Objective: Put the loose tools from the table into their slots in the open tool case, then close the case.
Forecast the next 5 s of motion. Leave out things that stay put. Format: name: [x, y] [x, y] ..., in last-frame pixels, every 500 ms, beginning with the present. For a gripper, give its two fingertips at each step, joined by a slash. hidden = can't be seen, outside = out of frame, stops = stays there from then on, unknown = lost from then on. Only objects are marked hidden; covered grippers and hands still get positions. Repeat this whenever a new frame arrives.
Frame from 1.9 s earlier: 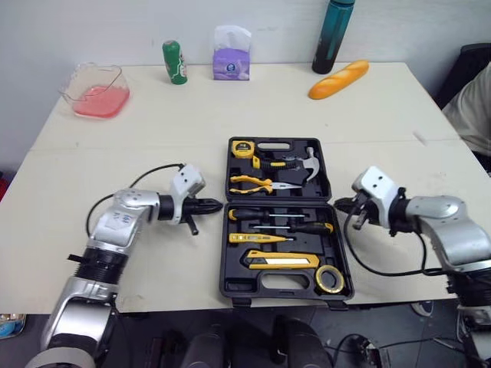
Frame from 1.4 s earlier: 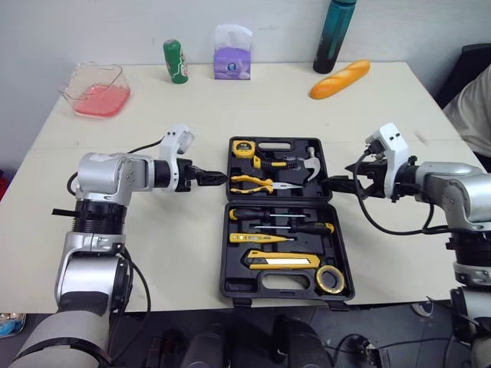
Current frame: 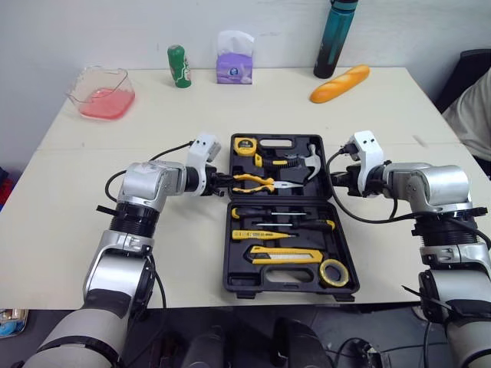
black plastic tool case: [286, 219] [277, 180] [267, 215] [264, 228] [265, 229] [269, 227] [273, 224] [277, 221] stops
left gripper: [236, 179]/[234, 183] [217, 156]/[221, 167] [172, 183]/[194, 205] [142, 207]/[161, 231] [193, 178]/[195, 185] [235, 176]/[235, 179] [272, 184]/[272, 187] [308, 192]/[309, 195] [302, 206]/[302, 210] [286, 222]/[285, 227] [269, 238]/[268, 244]
right gripper: [327, 174]/[326, 180] [330, 160]/[328, 172] [337, 199]/[331, 222] [356, 252]/[352, 276] [324, 283]/[323, 291] [322, 271]/[322, 276] [332, 251]/[332, 255] [341, 230]/[342, 235] [334, 242]/[334, 247] [323, 262]/[323, 266] [311, 281]/[311, 286]

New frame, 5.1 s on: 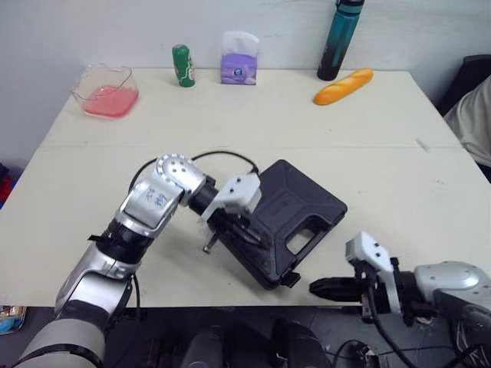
black plastic tool case: [278, 222] [275, 222] [273, 222] [271, 222] [269, 217] [271, 214] [274, 214] [277, 215] [267, 210] [265, 208] [264, 208]
left gripper: [266, 241]/[265, 247] [267, 245]/[265, 250] [269, 248]/[266, 254] [270, 251]/[266, 257] [216, 197]/[221, 220] [215, 198]/[219, 221] [247, 238]/[246, 246] [266, 252]/[262, 257] [267, 247]/[264, 253] [271, 246]/[268, 251] [264, 243]/[261, 249]
right gripper: [309, 285]/[309, 290] [299, 282]/[299, 286] [289, 278]/[289, 283] [279, 274]/[279, 279] [361, 222]/[349, 246] [365, 226]/[354, 248] [319, 268]/[317, 275] [285, 273]/[286, 278] [274, 259]/[274, 264] [281, 250]/[281, 254] [306, 267]/[306, 272]

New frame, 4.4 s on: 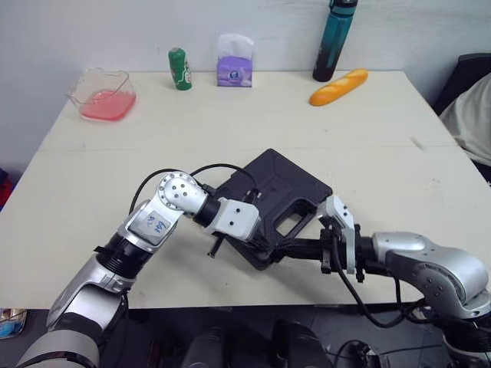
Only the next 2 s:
left gripper: [272, 246]/[269, 251] [268, 244]/[265, 248] [250, 237]/[248, 251] [232, 231]/[230, 254] [215, 225]/[213, 256]
right gripper: [275, 245]/[275, 249] [303, 270]/[304, 274] [317, 256]/[317, 263] [332, 241]/[330, 252] [346, 227]/[343, 241]

